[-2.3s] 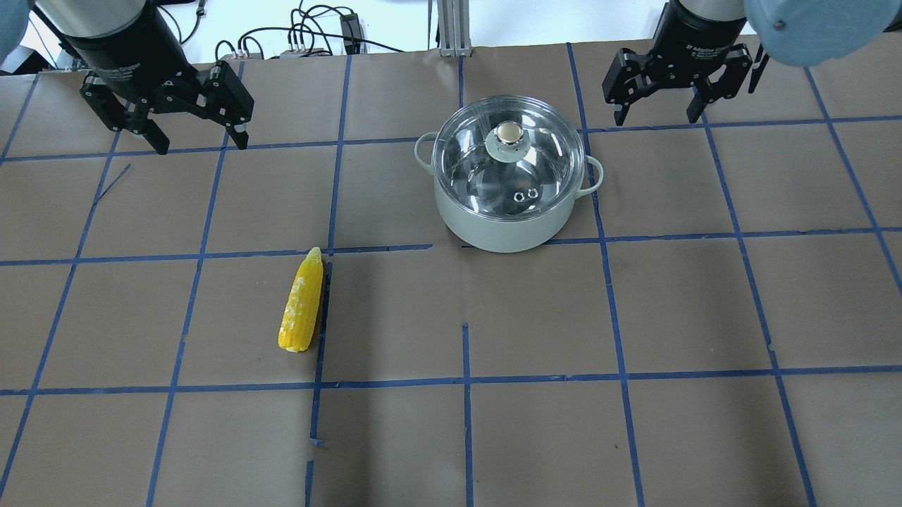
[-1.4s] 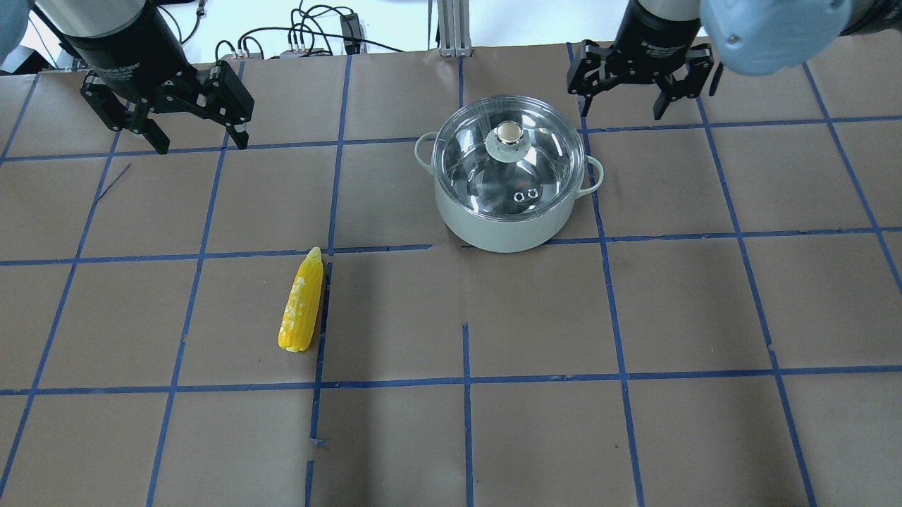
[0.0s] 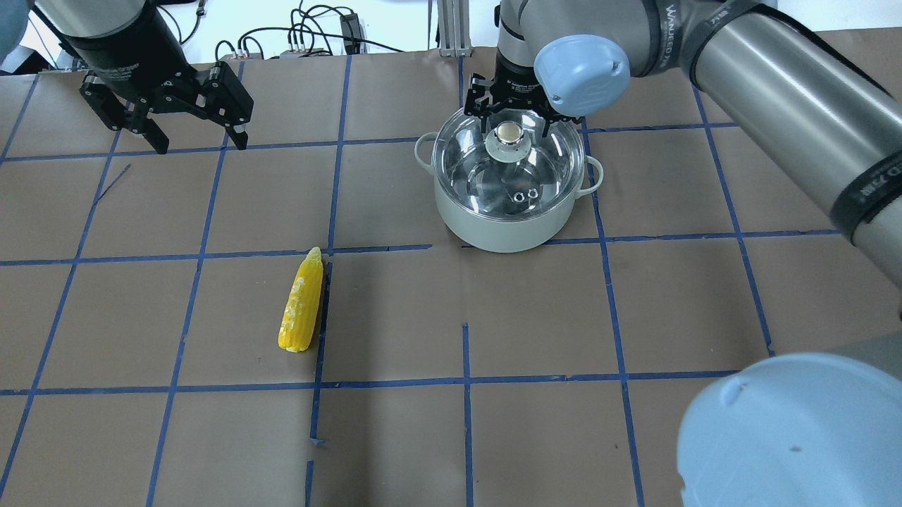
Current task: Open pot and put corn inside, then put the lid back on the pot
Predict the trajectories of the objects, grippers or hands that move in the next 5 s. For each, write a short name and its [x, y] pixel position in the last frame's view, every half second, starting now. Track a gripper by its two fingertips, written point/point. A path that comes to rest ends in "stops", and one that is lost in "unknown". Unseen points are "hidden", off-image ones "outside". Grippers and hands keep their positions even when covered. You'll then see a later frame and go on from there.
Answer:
glass pot lid: [509, 156] [509, 156] [508, 157] [508, 159] [512, 158] [521, 150] [571, 132] [641, 116] [670, 120] [696, 124] [703, 130]
yellow corn cob: [302, 300] [302, 300] [302, 300] [302, 300] [302, 300] [302, 300] [302, 300] [302, 300] [302, 300] [300, 300] [306, 266]
robot's left gripper: [168, 150]/[242, 146] [168, 151]/[241, 147] [169, 151]/[242, 146] [169, 151]/[242, 146] [167, 155]/[240, 151] [188, 201]/[254, 202] [234, 261]/[291, 263] [257, 290]/[309, 292] [274, 299]/[323, 301] [277, 303]/[322, 304] [293, 289]/[310, 289]
robot's right gripper: [486, 130]/[541, 134] [486, 136]/[537, 140] [491, 138]/[525, 140] [493, 139]/[523, 140] [498, 140]/[527, 142] [505, 126]/[536, 128] [556, 106]/[588, 108] [633, 88]/[669, 90] [673, 91]/[710, 93] [681, 97]/[717, 97] [686, 99]/[723, 99]

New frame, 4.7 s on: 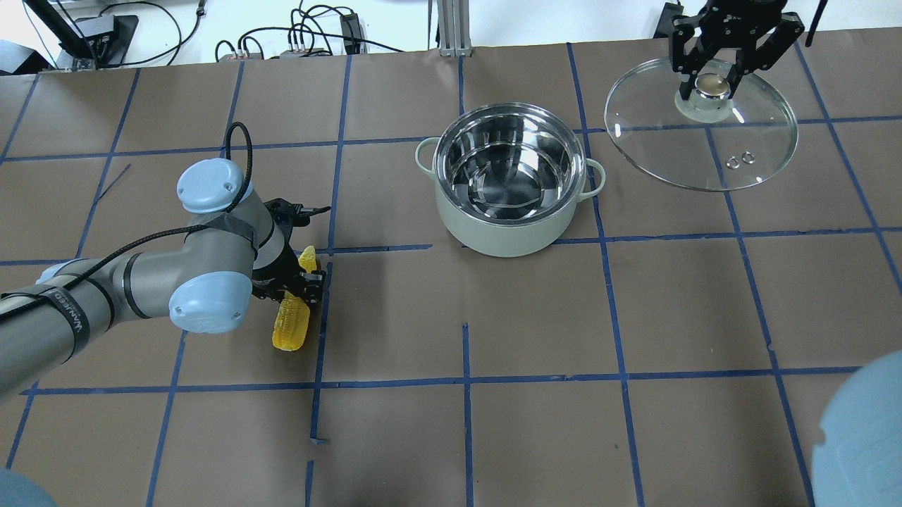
glass pot lid: [700, 124] [704, 133] [708, 142] [714, 160] [711, 163] [705, 162] [703, 162] [655, 161] [585, 159] [520, 154] [510, 158]
yellow corn cob: [296, 300] [311, 247] [330, 195] [399, 155] [473, 147] [486, 161] [491, 174] stops
robot's left gripper: [285, 303]/[316, 304] [300, 270]/[314, 269] [327, 199]/[343, 199] [404, 142]/[420, 141] [469, 141]/[485, 140] [480, 156]/[496, 156] [464, 155]/[512, 153] [433, 137]/[488, 135] [333, 130]/[395, 129] [217, 149]/[289, 145] [187, 173]/[260, 169]
robot's right gripper: [684, 97]/[721, 97] [686, 100]/[723, 99] [692, 117]/[728, 116] [698, 137]/[734, 136] [695, 138]/[731, 137] [688, 138]/[724, 136] [688, 139]/[723, 136] [668, 134]/[703, 131] [560, 134]/[593, 131] [501, 129]/[531, 124] [490, 139]/[519, 135]

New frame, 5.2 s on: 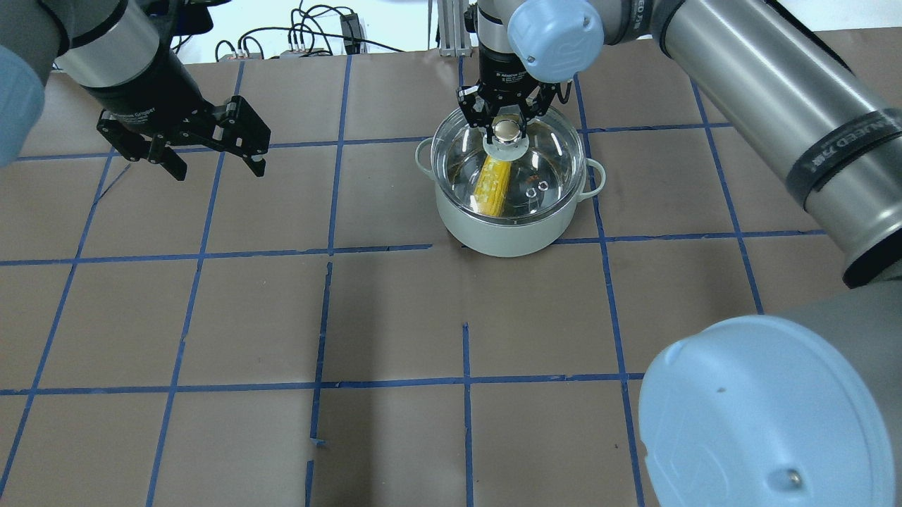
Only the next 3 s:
robot's left gripper: [187, 176]/[260, 172] [161, 163]/[237, 158] [153, 152]/[229, 149] [156, 155]/[233, 153] [156, 154]/[232, 151] stops
robot's right gripper: [490, 140]/[519, 136] [493, 139]/[523, 134] [486, 106]/[535, 99] [552, 81]/[614, 70] [630, 125]/[696, 118] [640, 134]/[705, 128] [638, 132]/[704, 126]

